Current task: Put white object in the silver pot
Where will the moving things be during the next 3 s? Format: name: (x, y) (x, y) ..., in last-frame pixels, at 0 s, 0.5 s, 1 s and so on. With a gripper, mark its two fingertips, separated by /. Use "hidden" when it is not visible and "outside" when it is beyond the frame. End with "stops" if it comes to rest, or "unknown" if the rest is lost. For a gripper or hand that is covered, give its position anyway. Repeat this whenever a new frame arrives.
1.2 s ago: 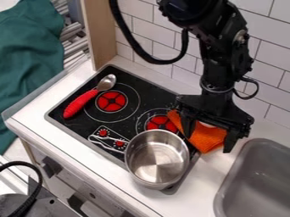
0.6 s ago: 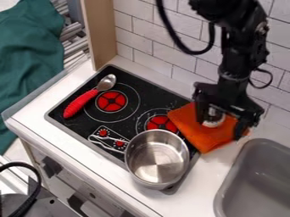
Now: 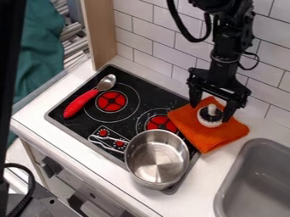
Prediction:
white and black toy mushroom: (211, 116) (210, 116) (210, 115) (191, 115) (168, 134) (162, 154) (160, 162)
black robot gripper: (193, 107)/(225, 122) (201, 112)/(214, 118) (202, 114)/(213, 118) (183, 114)/(196, 118) (159, 134)/(172, 138) (146, 140)/(172, 150) (145, 133)/(186, 148)

